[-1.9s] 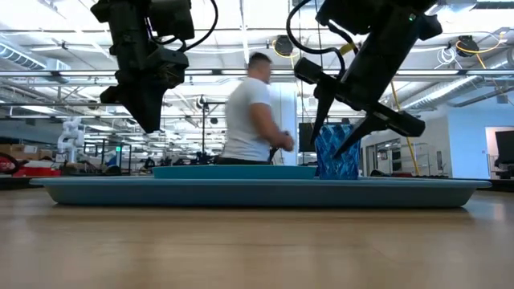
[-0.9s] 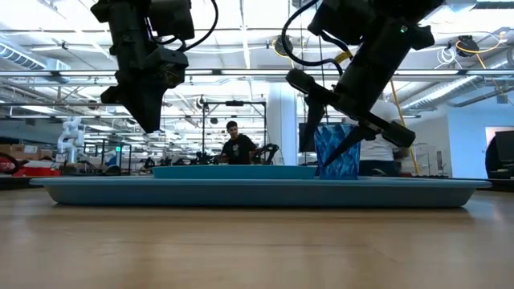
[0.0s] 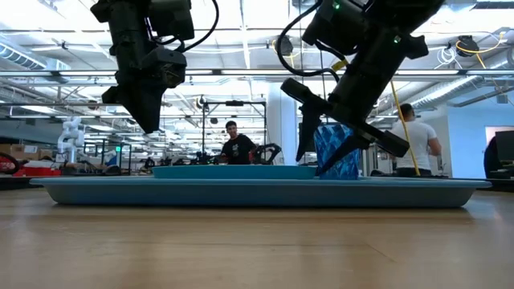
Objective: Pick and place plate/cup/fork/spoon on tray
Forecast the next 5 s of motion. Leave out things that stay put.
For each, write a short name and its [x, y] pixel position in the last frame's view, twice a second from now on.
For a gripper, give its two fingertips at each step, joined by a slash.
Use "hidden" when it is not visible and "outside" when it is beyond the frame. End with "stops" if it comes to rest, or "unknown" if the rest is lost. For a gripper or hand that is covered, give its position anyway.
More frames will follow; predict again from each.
teal plate: [234, 175] [234, 175] [233, 172] [243, 172] [252, 172] [261, 172] [262, 172] [259, 171] [258, 171] stops
robot's right gripper: [302, 152]/[320, 164] [312, 158]/[316, 161] [328, 165]/[328, 165] [338, 155]/[338, 155] [354, 150]/[354, 150] [356, 151]/[356, 151] [354, 150]/[354, 150] [356, 151]/[356, 151] [347, 147]/[355, 151] [352, 100]/[367, 111] [452, 98]/[464, 105]

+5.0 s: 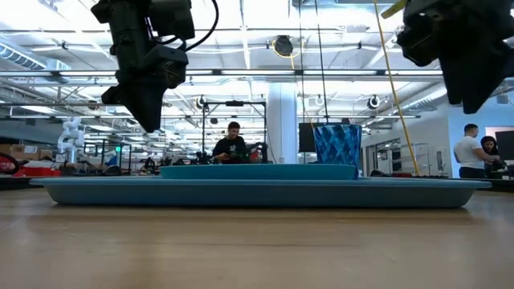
teal plate: [258, 175] [258, 175] [258, 175] [258, 175] [270, 175] stops
robot's left gripper: [152, 132]/[156, 129] [150, 120]/[154, 115] [140, 139]/[140, 135] [139, 171]/[135, 169] [173, 171]/[173, 170] [154, 176]/[153, 174] [130, 145]/[131, 143] [110, 132]/[113, 132] [103, 146]/[120, 149] [111, 170]/[133, 172] [107, 178]/[129, 180]
robot's right gripper: [452, 98]/[464, 105] [418, 93]/[428, 102] [417, 92]/[426, 101] [432, 78]/[440, 87] [441, 73]/[449, 81] [440, 72]/[449, 81] [410, 49]/[416, 62] [381, 22]/[388, 38] [378, 21]/[386, 36] [380, 19]/[388, 35] [392, 28]/[399, 43]

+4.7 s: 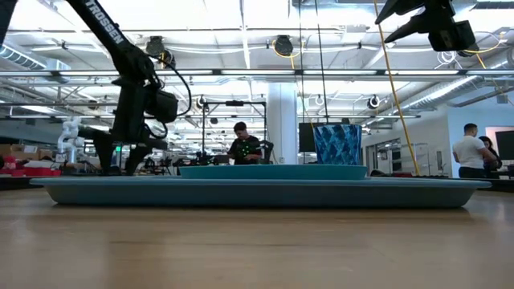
fork with tan handle: hidden hidden hidden hidden [126, 140] [117, 151] [119, 169] [129, 175] [129, 179] [132, 183] [132, 183]
robot's left gripper: [107, 176]/[128, 179] [105, 180]/[125, 183] [113, 187]/[120, 188] [111, 171]/[115, 171] [129, 143]/[133, 142] [124, 149]/[129, 149] [123, 174]/[129, 174] [133, 183]/[138, 183] [130, 182]/[141, 182] [125, 182]/[142, 182] [124, 182]/[141, 182]
robot's right gripper: [381, 20]/[389, 36] [397, 26]/[405, 41] [413, 23]/[421, 38] [416, 28]/[423, 42] [427, 39]/[433, 52] [433, 37]/[438, 50] [433, 35]/[438, 49] stops

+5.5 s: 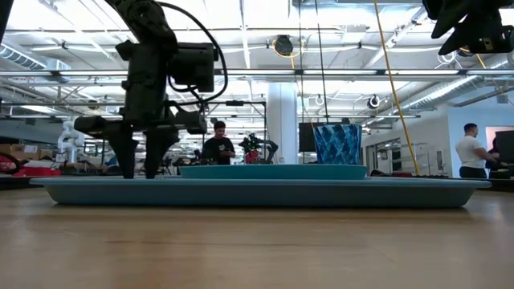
robot's left gripper: [130, 183]/[148, 183] [132, 184]/[150, 183] [127, 184]/[151, 184] [126, 184]/[153, 184] [127, 184]/[153, 184] [118, 183]/[140, 185] [118, 183]/[140, 185] [115, 183]/[136, 185] [114, 183]/[135, 185] [141, 166]/[162, 164] [215, 97]/[240, 84]
robot's right gripper: [436, 34]/[442, 48] [442, 32]/[447, 46] [441, 31]/[447, 45] [441, 31]/[447, 45] [441, 31]/[447, 45] [441, 31]/[447, 45] [441, 31]/[447, 45] [441, 31]/[447, 45] [441, 31]/[447, 45] [442, 31]/[447, 45] [448, 28]/[454, 43]

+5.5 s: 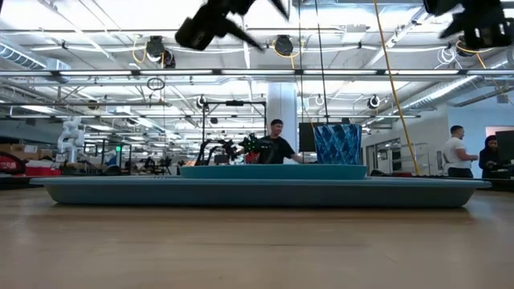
robot's left gripper: [264, 48]/[287, 20] [231, 48]/[245, 29] [188, 49]/[197, 36] [181, 53]/[189, 40] [164, 59]/[175, 48] [164, 58]/[174, 48] [164, 62]/[171, 54] stops
robot's right gripper: [434, 12]/[439, 29] outside outside outside outside outside outside outside outside outside outside

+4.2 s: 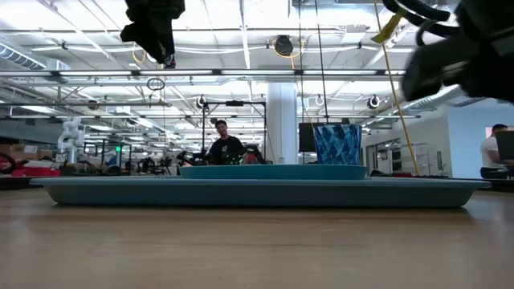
robot's left gripper: [164, 63]/[172, 55] [164, 63]/[172, 55] [163, 64]/[171, 55] [163, 64]/[170, 56] [158, 65]/[164, 57] [154, 66]/[160, 58] stops

